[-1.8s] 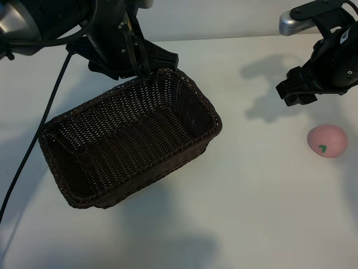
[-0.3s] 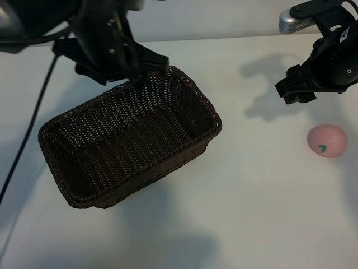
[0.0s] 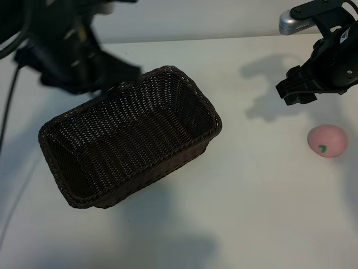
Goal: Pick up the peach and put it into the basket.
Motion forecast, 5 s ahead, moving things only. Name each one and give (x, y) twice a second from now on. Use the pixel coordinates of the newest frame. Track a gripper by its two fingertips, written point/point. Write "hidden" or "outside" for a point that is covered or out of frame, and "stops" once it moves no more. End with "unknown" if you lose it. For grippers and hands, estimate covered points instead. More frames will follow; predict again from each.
dark brown wicker basket: (130, 137) (130, 137) (130, 137) (130, 137) (130, 137) (130, 137) (132, 136) (135, 134) (139, 131) (137, 127) (136, 109)
left gripper: (111, 95)/(46, 83) (35, 130)/(2, 135) (56, 147)/(0, 167) (68, 151)/(11, 173) (80, 156)/(21, 178) (92, 160)/(32, 184) (91, 163)/(38, 181) (86, 164)/(46, 178) (78, 160)/(58, 167) (61, 144)/(49, 148) (55, 123)/(43, 126)

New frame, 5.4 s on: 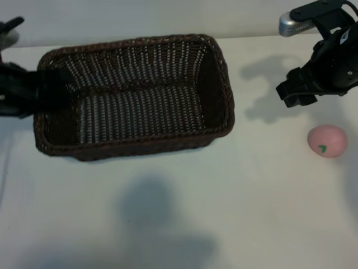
dark brown wicker basket: (135, 97) (156, 89) (173, 93) (179, 102) (180, 102) stops
left gripper: (51, 108)/(39, 110) (81, 93)/(68, 95) (102, 96)/(89, 100) (111, 101)/(98, 104) (113, 101)/(98, 104) (122, 91)/(89, 98) (93, 81)/(53, 87) outside outside outside outside

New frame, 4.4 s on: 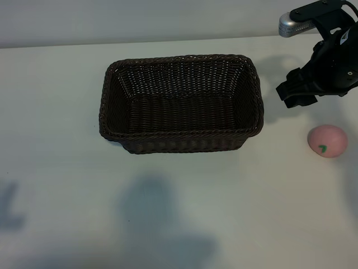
pink peach with green leaf: (328, 141) (328, 141) (328, 141) (328, 141) (328, 141) (328, 141) (328, 141) (328, 141) (327, 141) (331, 138) (341, 111)
right gripper: (291, 106)/(305, 105) (291, 106)/(305, 105) (291, 106)/(305, 104) (291, 105)/(305, 104) (293, 102)/(307, 101) (310, 103)/(324, 101) (332, 117)/(352, 114) (327, 128)/(357, 126) (320, 137)/(349, 137) (330, 136)/(349, 133) (342, 109)/(356, 103)

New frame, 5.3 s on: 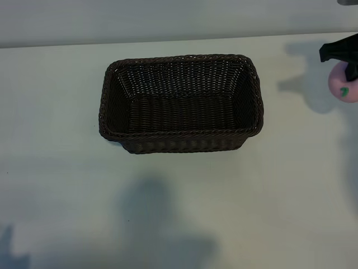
pink peach with green leaf: (348, 82) (286, 73) (254, 82) (228, 95) (209, 108) (211, 111) stops
right gripper: (350, 80)/(357, 73) (288, 70)/(303, 63) (253, 79)/(270, 71) (224, 93)/(242, 85) (198, 98)/(226, 90) (230, 63)/(262, 55) (307, 39)/(331, 32) outside outside outside outside

